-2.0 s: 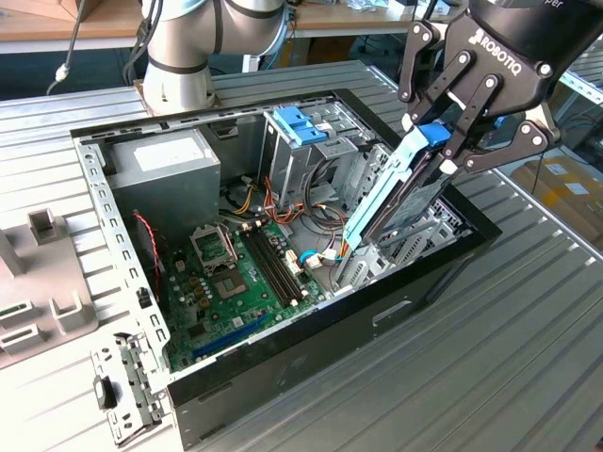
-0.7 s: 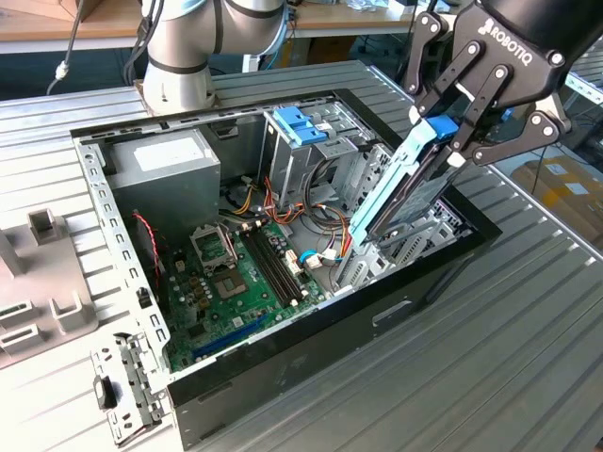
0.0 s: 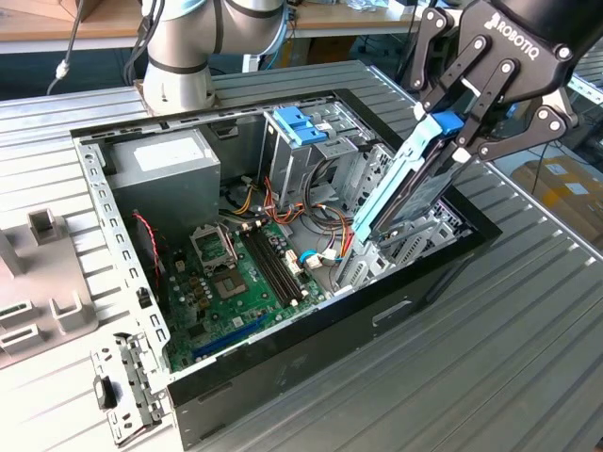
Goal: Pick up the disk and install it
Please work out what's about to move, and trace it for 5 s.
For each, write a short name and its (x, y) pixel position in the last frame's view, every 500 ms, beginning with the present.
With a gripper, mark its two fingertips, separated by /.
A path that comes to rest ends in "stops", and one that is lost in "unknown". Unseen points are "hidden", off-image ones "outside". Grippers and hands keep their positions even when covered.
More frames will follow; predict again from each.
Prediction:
hard disk in blue caddy: (425, 175) (428, 174) (430, 171) (433, 169) (437, 167) (440, 165) (442, 164) (445, 162) (448, 161) (450, 159) (452, 157)
gripper: (416, 148)/(436, 169) (419, 145)/(439, 166) (422, 142)/(442, 164) (425, 140)/(446, 162) (428, 138)/(448, 160) (431, 136)/(452, 158) (435, 134)/(455, 156) (438, 132)/(458, 153) (440, 130)/(461, 151) (443, 128)/(463, 150) (445, 127)/(465, 148)

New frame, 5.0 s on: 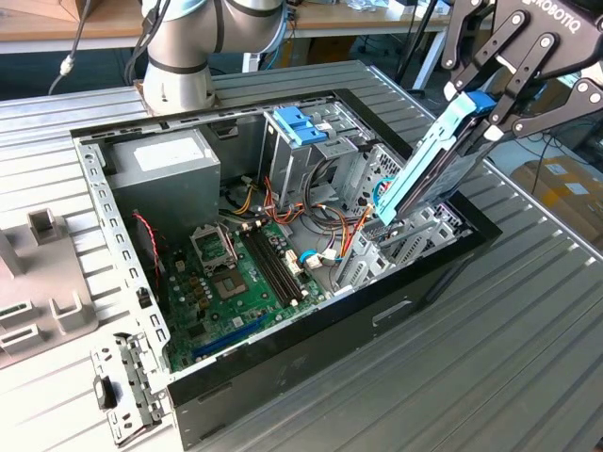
hard disk in blue caddy: (452, 157) (455, 155) (457, 154) (459, 152) (462, 151) (464, 149) (466, 147) (470, 146) (475, 145) (477, 146) (481, 146)
gripper: (445, 127)/(465, 148) (447, 125)/(468, 146) (449, 124)/(470, 145) (451, 122)/(472, 143) (454, 119)/(475, 140) (456, 117)/(477, 138) (460, 114)/(481, 135) (463, 114)/(484, 134) (468, 113)/(489, 133) (471, 114)/(492, 134) (474, 114)/(495, 134)

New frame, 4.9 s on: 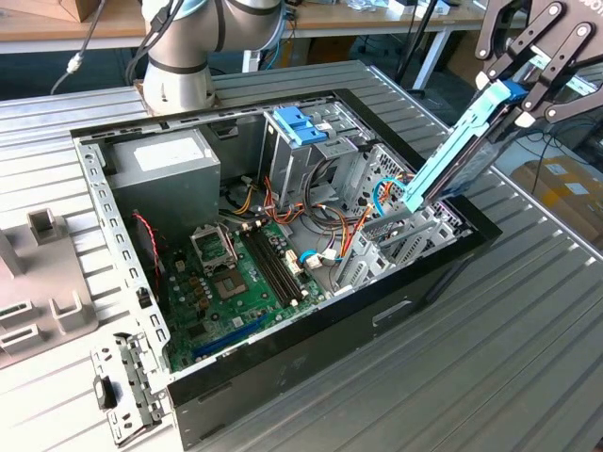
hard disk in blue caddy: (480, 146) (484, 146) (487, 148) (491, 152) (495, 153) (499, 155) (495, 158) (489, 161) (482, 164) (476, 167) (471, 170)
gripper: (473, 114)/(494, 134) (479, 114)/(499, 133) (482, 115)/(502, 135) (487, 120)/(507, 139) (496, 122)/(516, 142) (497, 122)/(517, 141) (497, 122)/(517, 141) (496, 123)/(516, 142) (478, 132)/(498, 152) (472, 136)/(492, 156) (467, 138)/(487, 159)

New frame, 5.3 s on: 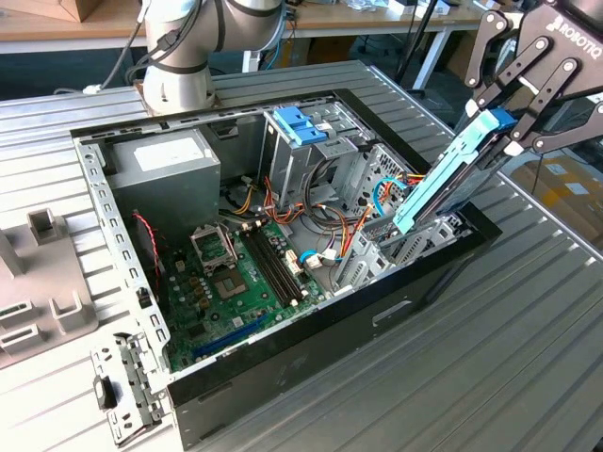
hard disk in blue caddy: (468, 171) (464, 174) (459, 176) (455, 179) (451, 178) (447, 178) (445, 179) (442, 182) (438, 186) (435, 191) (433, 193)
gripper: (464, 140)/(484, 160) (459, 142)/(479, 163) (454, 145)/(474, 166) (451, 147)/(471, 168) (448, 148)/(467, 169) (444, 148)/(463, 168) (441, 150)/(460, 170) (439, 153)/(457, 173) (436, 157)/(454, 177) (433, 162)/(451, 182) (430, 166)/(448, 185)

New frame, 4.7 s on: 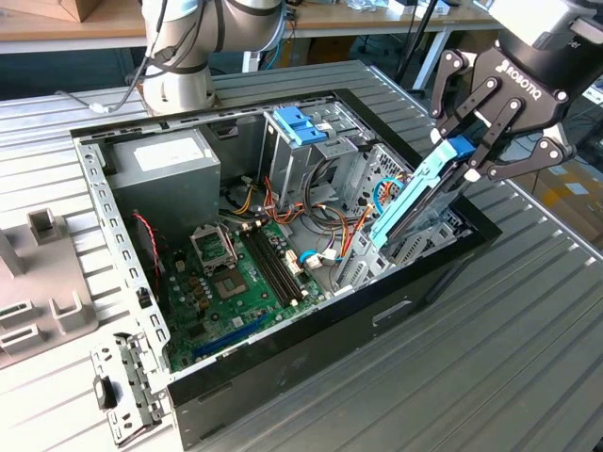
hard disk in blue caddy: (434, 192) (433, 193) (433, 193) (435, 186) (438, 178) (437, 175) (435, 177) (432, 179) (429, 182) (427, 186) (424, 189)
gripper: (432, 164)/(450, 183) (429, 167)/(447, 187) (428, 170)/(445, 189) (437, 154)/(455, 174) (435, 149)/(453, 169) (433, 149)/(450, 168) (429, 153)/(447, 171) (427, 155)/(444, 173) (424, 158)/(441, 177) (422, 161)/(438, 180) (419, 165)/(435, 183)

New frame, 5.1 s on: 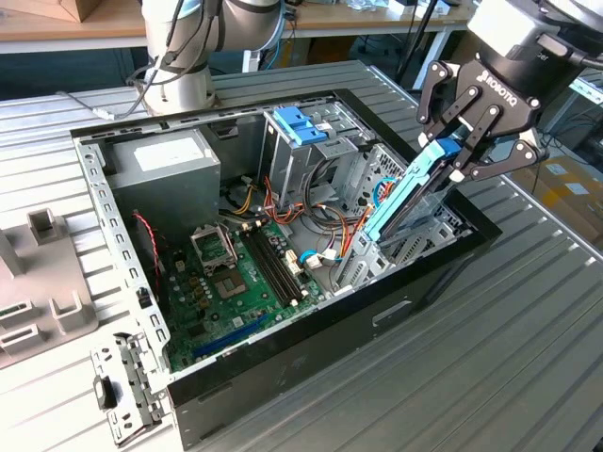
hard disk in blue caddy: (424, 189) (421, 193) (419, 195) (399, 224) (384, 246) stops
gripper: (418, 165)/(434, 184) (415, 170)/(431, 188) (414, 172)/(430, 190) (414, 172)/(430, 190) (412, 169)/(432, 192) (413, 170)/(432, 192) (421, 181)/(422, 181) (421, 181)/(422, 181) (424, 176)/(425, 176) (427, 169)/(427, 169) (429, 163)/(430, 164)

